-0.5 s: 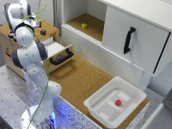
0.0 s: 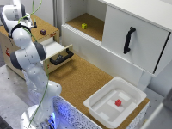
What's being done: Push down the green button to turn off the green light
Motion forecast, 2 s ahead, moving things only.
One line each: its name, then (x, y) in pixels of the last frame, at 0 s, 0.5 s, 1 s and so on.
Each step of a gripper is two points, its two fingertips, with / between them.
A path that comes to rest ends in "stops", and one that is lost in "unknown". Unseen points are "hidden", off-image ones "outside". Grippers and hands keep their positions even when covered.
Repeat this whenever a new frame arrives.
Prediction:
gripper: (26, 33)/(17, 33) (23, 34)/(21, 34) (23, 35)/(23, 35) (25, 31)/(25, 31) (36, 31)/(28, 31)

